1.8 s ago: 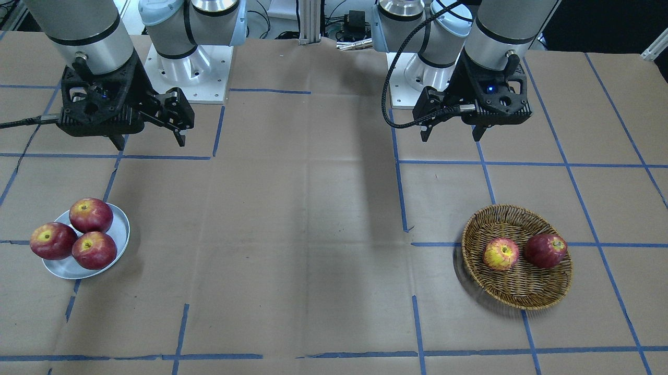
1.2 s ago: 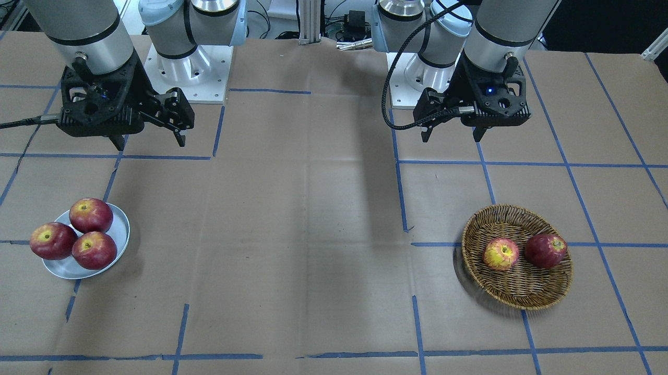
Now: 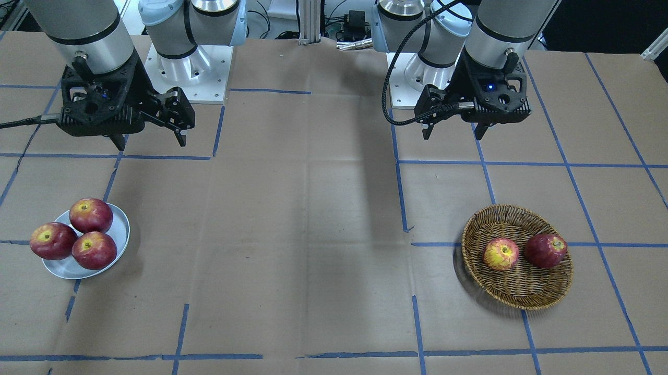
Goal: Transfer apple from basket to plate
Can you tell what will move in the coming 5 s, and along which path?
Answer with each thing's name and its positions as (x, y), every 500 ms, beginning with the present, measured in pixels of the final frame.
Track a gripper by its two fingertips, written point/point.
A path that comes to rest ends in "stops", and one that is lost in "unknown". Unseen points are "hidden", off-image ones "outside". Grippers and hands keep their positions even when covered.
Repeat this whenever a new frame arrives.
yellow-red apple: (501, 253) (501, 253) (501, 253) (501, 253) (501, 253) (501, 253) (501, 254) (501, 256) (501, 257) (443, 254) (384, 252)
robot's left gripper: (474, 138)/(427, 137) (477, 154)/(431, 150) (513, 184)/(470, 181) (525, 215)/(484, 212) (529, 238)/(488, 233) (530, 247)/(492, 242) (520, 249)/(484, 245) (513, 251)/(484, 248) (509, 253)/(485, 251) (452, 242)/(427, 241) (392, 238)/(367, 240)

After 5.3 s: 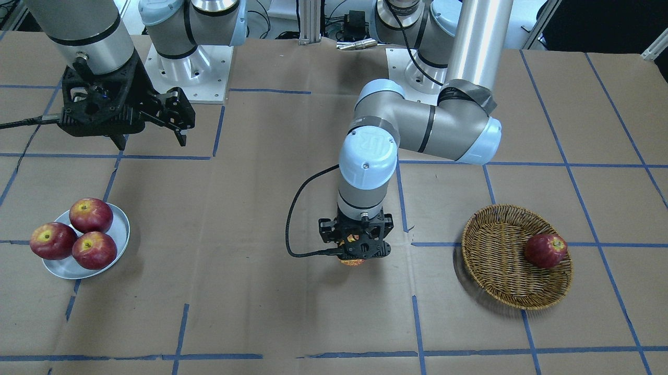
yellow-red apple: (353, 250) (329, 247) (312, 244) (310, 242) stops
robot's left gripper: (366, 242)/(341, 244) (337, 241)/(313, 243) (323, 237)/(300, 239) (319, 234)/(297, 236) (318, 232)/(293, 235) (326, 227)/(287, 231) (363, 202)/(319, 204) (422, 179)/(375, 179) (470, 183)/(423, 182) (478, 185)/(431, 184) (479, 181)/(432, 181)
robot's right gripper: (182, 142)/(126, 145) (183, 142)/(128, 145) (186, 144)/(132, 148) (190, 146)/(137, 150) (190, 147)/(138, 150) (190, 147)/(138, 150) (189, 147)/(137, 151) (217, 162)/(166, 165) (285, 192)/(239, 193) (318, 220)/(277, 221) (323, 239)/(285, 240)

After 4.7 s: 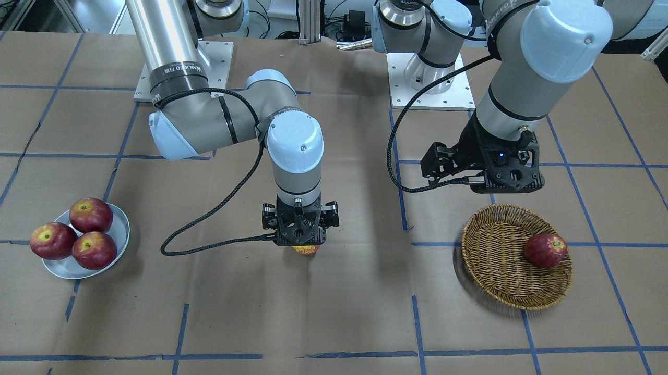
yellow-red apple: (306, 239) (306, 239) (306, 239) (293, 244) (210, 234) (105, 217) (53, 213) (55, 222) (57, 231) (61, 230) (67, 223)
robot's left gripper: (480, 185)/(432, 185) (479, 178)/(431, 177) (479, 173)/(432, 173) (479, 168)/(431, 168) (478, 164)/(430, 164) (479, 164)/(432, 164) (490, 163)/(440, 165) (477, 163)/(429, 163) (470, 162)/(423, 163) stops
robot's right gripper: (321, 230)/(281, 231) (326, 239)/(288, 241) (325, 235)/(291, 237) (313, 242)/(288, 243) (235, 232)/(207, 234) (117, 211)/(88, 216) (66, 206)/(38, 213) (77, 217)/(50, 223) (78, 230)/(52, 236) (82, 228)/(49, 235) (86, 214)/(43, 224)

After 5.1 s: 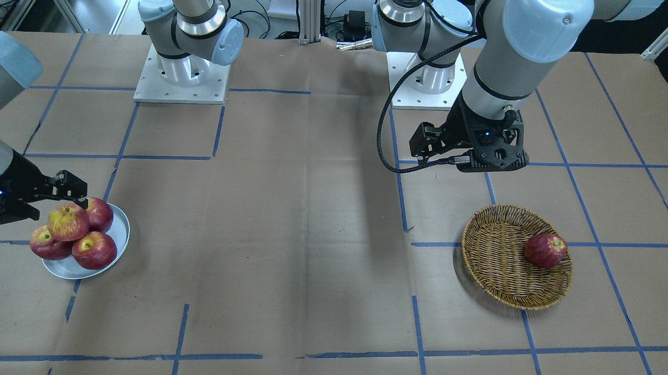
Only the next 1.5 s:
robot's left gripper: (469, 162)/(422, 164) (469, 162)/(422, 163) (470, 153)/(422, 153) (465, 147)/(418, 147)
robot's right gripper: (85, 207)/(40, 217) (99, 163)/(50, 173) (170, 130)/(120, 135) (191, 120)/(141, 124)

